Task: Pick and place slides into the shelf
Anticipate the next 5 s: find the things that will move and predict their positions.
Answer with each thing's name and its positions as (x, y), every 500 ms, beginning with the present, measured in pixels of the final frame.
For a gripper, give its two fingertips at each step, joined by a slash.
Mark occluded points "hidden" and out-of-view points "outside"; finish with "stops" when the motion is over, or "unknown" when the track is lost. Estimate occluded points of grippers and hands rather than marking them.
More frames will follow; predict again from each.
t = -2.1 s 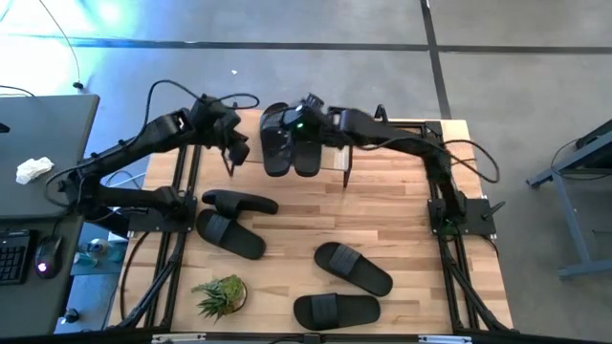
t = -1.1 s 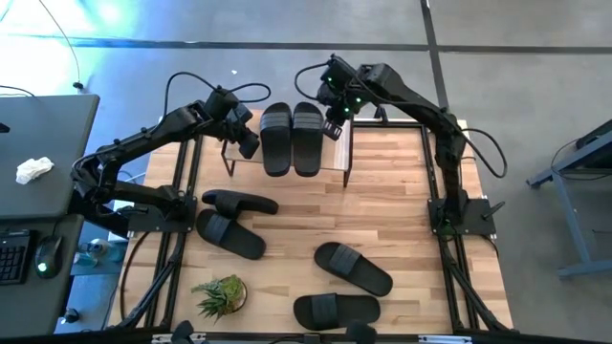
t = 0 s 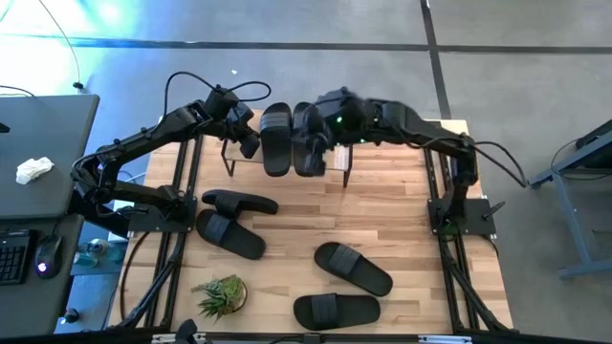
robot's left gripper: (261, 136)/(261, 136) (261, 137)/(261, 137) (259, 138)/(259, 138) (262, 139)/(262, 139) (264, 135)/(264, 135) (262, 132)/(262, 132) (256, 132)/(256, 132) (254, 155)/(254, 155) (251, 184)/(251, 184) (264, 199)/(264, 199) (270, 209)/(270, 209)
robot's right gripper: (293, 142)/(293, 142) (322, 150)/(322, 150) (325, 147)/(325, 147) (324, 148)/(324, 148) (323, 153)/(323, 153) (331, 148)/(331, 148) (347, 144)/(347, 144) (356, 168)/(356, 168) (371, 202)/(371, 202) (386, 208)/(386, 208) (393, 222)/(393, 222)

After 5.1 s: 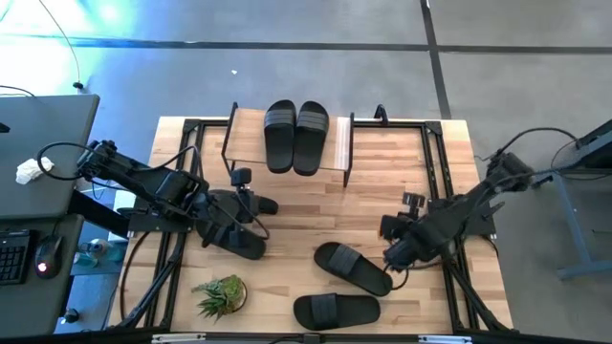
black slide sandal: (354, 269) (354, 269) (354, 269) (354, 269) (354, 269) (354, 269) (347, 266) (342, 262) (335, 248) (327, 234) (319, 220)
robot's left gripper: (270, 210)/(270, 210) (269, 214)/(269, 214) (268, 218)/(268, 218) (262, 226)/(262, 226) stops
robot's right gripper: (397, 222)/(397, 222) (389, 230)/(389, 230) (387, 242)/(387, 242) (370, 260)/(370, 260) (362, 267)/(362, 256) (356, 261)/(356, 250) (345, 254)/(346, 248) (342, 247)/(342, 246) (332, 228)/(332, 228) (337, 222)/(337, 222) (330, 210)/(330, 210)

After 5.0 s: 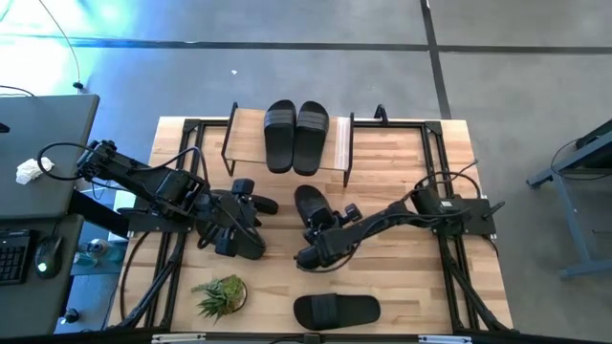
black slide sandal: (319, 220) (318, 210) (323, 212) (326, 210) (328, 208) (328, 208) (328, 208) (328, 204) (327, 195) (328, 182) (329, 170)
robot's left gripper: (261, 225)/(261, 225) (261, 225)/(261, 225) (261, 225)/(261, 225) (258, 238)/(258, 238) (266, 258)/(266, 258) (271, 263)/(271, 263) (273, 260)/(273, 260) (276, 254)/(276, 254) (275, 250)/(275, 250) stops
robot's right gripper: (330, 210)/(330, 210) (330, 199)/(330, 199) (331, 200)/(334, 198) (331, 204)/(337, 201) (338, 209)/(343, 205) (363, 255)/(364, 253) (346, 265)/(346, 265) (334, 249)/(334, 249) (326, 228)/(326, 228) (325, 205)/(325, 205) (330, 197)/(330, 197)

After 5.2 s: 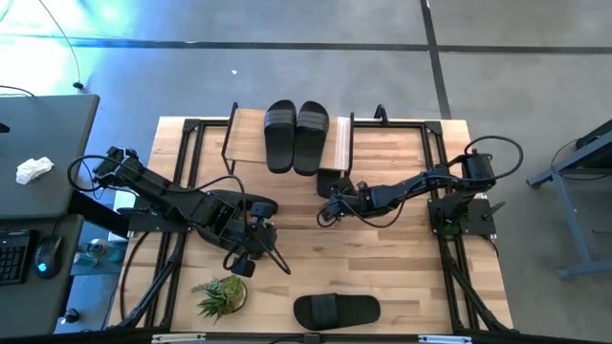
black slide sandal: (337, 312) (337, 312) (337, 312) (337, 312) (337, 312) (337, 312) (337, 312) (334, 308) (331, 305) (329, 298) (327, 273)
robot's right gripper: (331, 196)/(331, 196) (338, 196)/(338, 196) (340, 226)/(340, 226) (362, 290)/(362, 290) (349, 323)/(352, 320) (335, 312)/(339, 309) (336, 310)/(340, 307) (327, 324)/(331, 320) (319, 318)/(322, 314) (316, 297)/(316, 297) (327, 255)/(327, 255)

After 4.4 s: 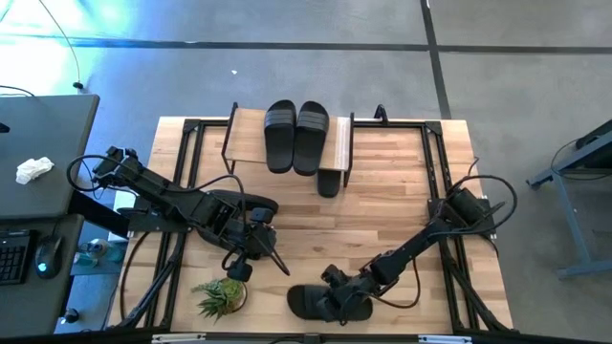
black slide sandal: (329, 303) (328, 278) (326, 254) (325, 234) (324, 233) (323, 232) (318, 223) (312, 209) stops
robot's left gripper: (269, 256)/(269, 256) (273, 249)/(273, 249) (279, 242)/(279, 242) (287, 238)/(287, 238) (292, 242)/(292, 242) (291, 247)/(291, 247) (280, 253)/(280, 253) (271, 250)/(271, 250) stops
robot's right gripper: (316, 306)/(316, 306) (328, 257)/(328, 257) (318, 243)/(318, 243) (312, 229)/(312, 229) (313, 229)/(313, 229) (309, 233)/(314, 233) (294, 222)/(298, 222) (294, 200)/(298, 202) (293, 201)/(300, 205) (295, 204)/(302, 210) (299, 217)/(306, 221)

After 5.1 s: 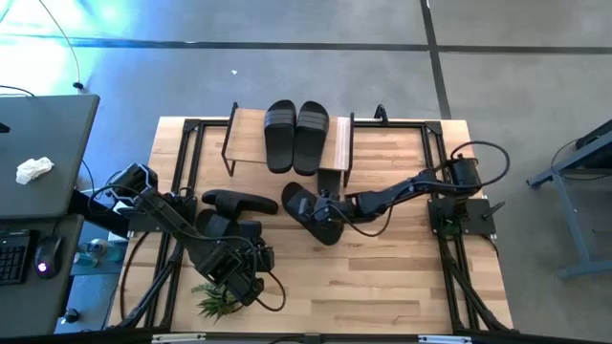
black slide sandal: (311, 213) (311, 213) (311, 213) (311, 213) (309, 213) (309, 209) (311, 205) (313, 201) (308, 200) stops
wooden shelf with black frame: (288, 141) (288, 141) (288, 141) (288, 141) (288, 141) (290, 141) (295, 141) (299, 141) stops
robot's left gripper: (271, 249)/(271, 249) (271, 249)/(271, 249) (272, 255)/(272, 255) (299, 245)/(299, 245) (310, 242)/(310, 242) (299, 240)/(299, 240) (300, 227)/(300, 227) (294, 217)/(294, 217) (294, 218)/(294, 218) (291, 219)/(291, 219) (297, 259)/(297, 259)
robot's right gripper: (300, 218)/(308, 222) (311, 225)/(319, 224) (351, 239)/(353, 237) (353, 238)/(353, 238) (344, 232)/(344, 232) (337, 236)/(337, 236) (332, 237)/(332, 237) (316, 235)/(316, 235) (322, 223)/(322, 223) (346, 215)/(346, 215) (363, 228)/(363, 228)

